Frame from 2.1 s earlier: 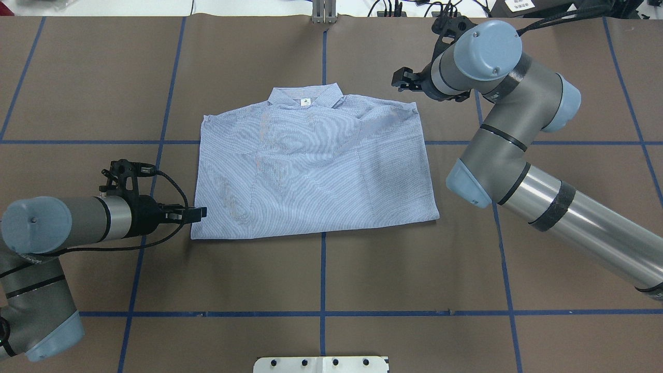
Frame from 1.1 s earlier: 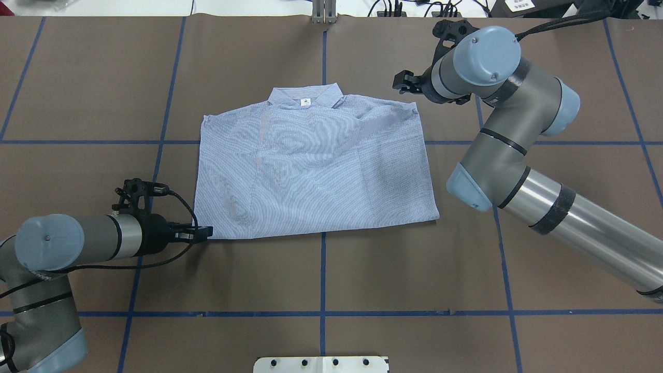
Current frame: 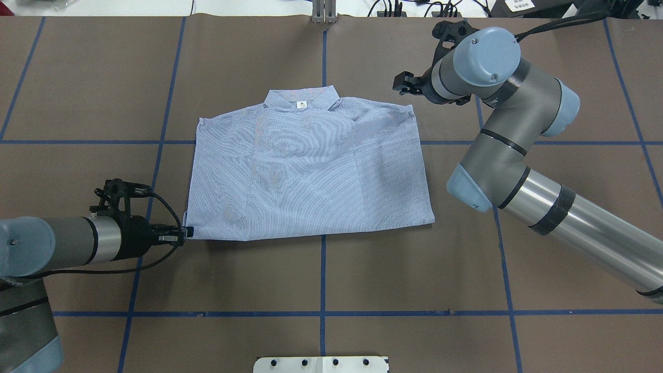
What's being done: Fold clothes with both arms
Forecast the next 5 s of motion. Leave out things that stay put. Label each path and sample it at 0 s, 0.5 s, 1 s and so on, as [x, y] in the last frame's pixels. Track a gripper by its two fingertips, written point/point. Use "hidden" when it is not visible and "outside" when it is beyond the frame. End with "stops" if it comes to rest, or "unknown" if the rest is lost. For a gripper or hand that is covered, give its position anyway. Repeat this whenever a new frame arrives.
light blue striped shirt: [310, 169] [295, 164] [279, 156] [271, 140] [269, 138] stops
robot's left gripper: [193, 230]/[193, 230] [161, 183]/[161, 183] [159, 100]/[160, 100] [186, 52]/[186, 52] [182, 38]/[190, 41] [149, 42]/[182, 54] [139, 48]/[173, 60] [138, 51]/[171, 63] stops
robot's right gripper: [402, 92]/[439, 100] [402, 92]/[438, 101] [396, 93]/[433, 102] [392, 96]/[429, 104] [387, 98]/[423, 108] [355, 122]/[389, 141] [338, 161]/[370, 181] [337, 179]/[369, 198] [337, 181]/[369, 199] [336, 184]/[364, 198] [337, 186]/[359, 197]

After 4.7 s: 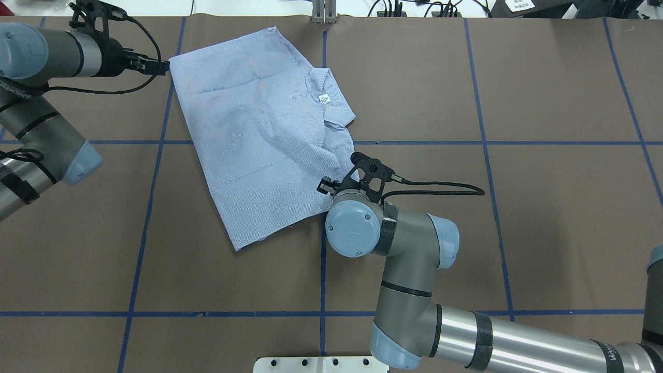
robot's left gripper: [134, 54]/[168, 66] [135, 53]/[168, 65] [133, 54]/[166, 67] [136, 62]/[169, 73] [167, 140]/[198, 145] [204, 207]/[231, 200] [221, 222]/[235, 216] [227, 234]/[241, 227] [237, 238]/[252, 232] [233, 240]/[249, 234] [231, 241]/[248, 235]
robot's right gripper: [336, 185]/[363, 199] [340, 188]/[352, 193] [343, 190]/[344, 190] [336, 184]/[337, 184] stops

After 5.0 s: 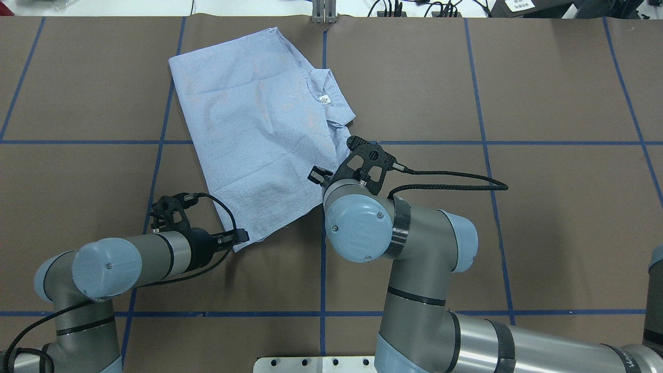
light blue striped shirt: [263, 135] [263, 135] [263, 135] [263, 135] [263, 135] [269, 146] [288, 184] [303, 212] [303, 209] [303, 201] [303, 195]
robot's left gripper: [231, 241]/[248, 235] [230, 241]/[247, 236] [231, 241]/[247, 236] [235, 240]/[245, 237] [241, 239]/[242, 239] [250, 240]/[250, 240] [245, 254]/[245, 253] [227, 259]/[227, 259] [239, 218]/[240, 218] [238, 172]/[239, 172] [243, 152]/[243, 152]
robot's right gripper: [336, 179]/[337, 179] [336, 179]/[337, 180] [336, 179]/[337, 180] [335, 179]/[336, 179] [336, 179]/[337, 179] [347, 181]/[348, 182] [359, 220]/[360, 220] [382, 255]/[384, 256] [368, 212]/[369, 212] [355, 162]/[356, 163] [342, 136]/[343, 137]

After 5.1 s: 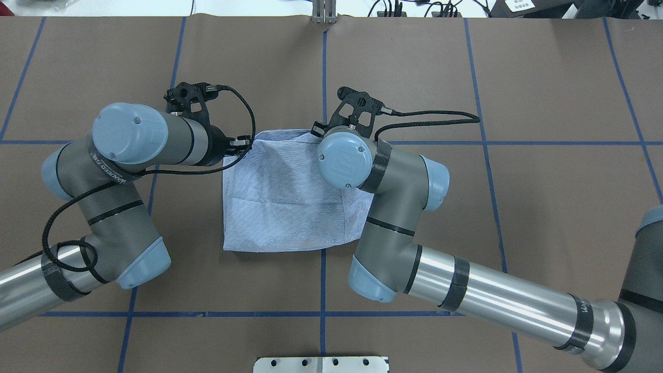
light blue striped shirt: [304, 194] [302, 186] [300, 182] [300, 180] [300, 179] [305, 176] stops
robot's left gripper: [242, 150]/[242, 150] [239, 137]/[239, 137] [233, 126]/[239, 126] [185, 97]/[218, 106] [173, 90]/[207, 101] [172, 90]/[206, 100] [172, 90]/[206, 100] [152, 87]/[187, 99] [36, 61]/[75, 84] outside outside
robot's right gripper: [341, 134]/[342, 134] [346, 133]/[347, 133] [339, 119]/[350, 122] [293, 118]/[330, 130] [284, 166]/[323, 169] [309, 173]/[345, 169] [310, 139]/[347, 138] [349, 87]/[388, 90] [485, 88]/[527, 83] outside outside

